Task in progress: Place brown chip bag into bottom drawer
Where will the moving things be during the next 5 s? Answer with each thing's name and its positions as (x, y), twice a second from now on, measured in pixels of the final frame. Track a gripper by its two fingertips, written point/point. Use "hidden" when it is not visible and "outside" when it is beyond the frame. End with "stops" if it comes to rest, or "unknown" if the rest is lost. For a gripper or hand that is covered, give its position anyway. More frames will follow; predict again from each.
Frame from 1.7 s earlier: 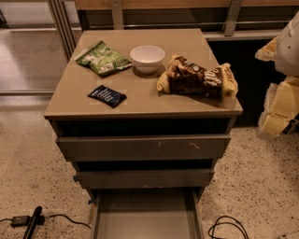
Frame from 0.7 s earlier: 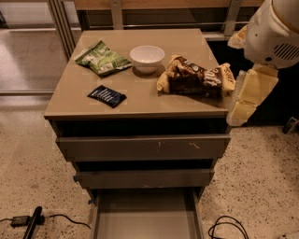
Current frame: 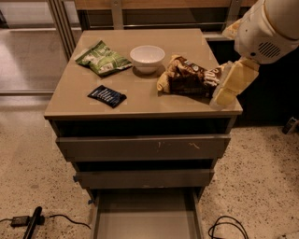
robot gripper: (215, 107)/(223, 33) (213, 107)/(225, 35) (212, 107)/(227, 38) (208, 105)/(225, 41) (200, 102)/(217, 45) (193, 99)/(209, 49) (190, 100)/(205, 54) (189, 99)/(202, 60) (189, 91)/(198, 68) (189, 89)/(196, 71) (190, 86)/(195, 75)

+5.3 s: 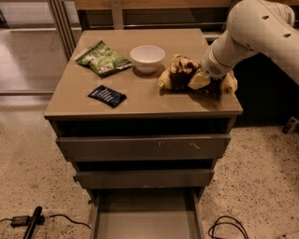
brown chip bag: (198, 77) (203, 73) (212, 66) (226, 84) (240, 102) (247, 116) (238, 123) (205, 149) (188, 169) (184, 178) (180, 184)
robot gripper: (190, 86)/(195, 75) (195, 81)/(199, 69) (202, 73)/(207, 61) (214, 93)/(221, 78) (226, 113)/(234, 96) (231, 128)/(240, 109) (221, 134)/(230, 115) (194, 160)/(201, 144) (180, 181)/(185, 164) (177, 188)/(181, 172) (174, 195)/(177, 179)

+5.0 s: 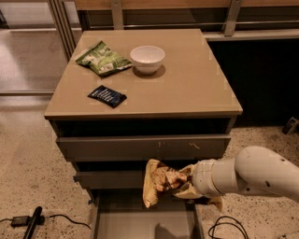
brown chip bag: (180, 184) (175, 187) (166, 192) (157, 204) (152, 216) (149, 220) (148, 220) (153, 217) (151, 218) (151, 219) (155, 218)
robot gripper: (174, 195)/(177, 179) (169, 197)/(172, 182) (160, 203)/(163, 187) (151, 214)/(154, 200) (146, 225)/(149, 211) (143, 228)/(146, 215) (143, 228)/(146, 216) (148, 225)/(150, 214) (146, 226)/(148, 215) (146, 226)/(149, 215) (150, 225)/(153, 214)

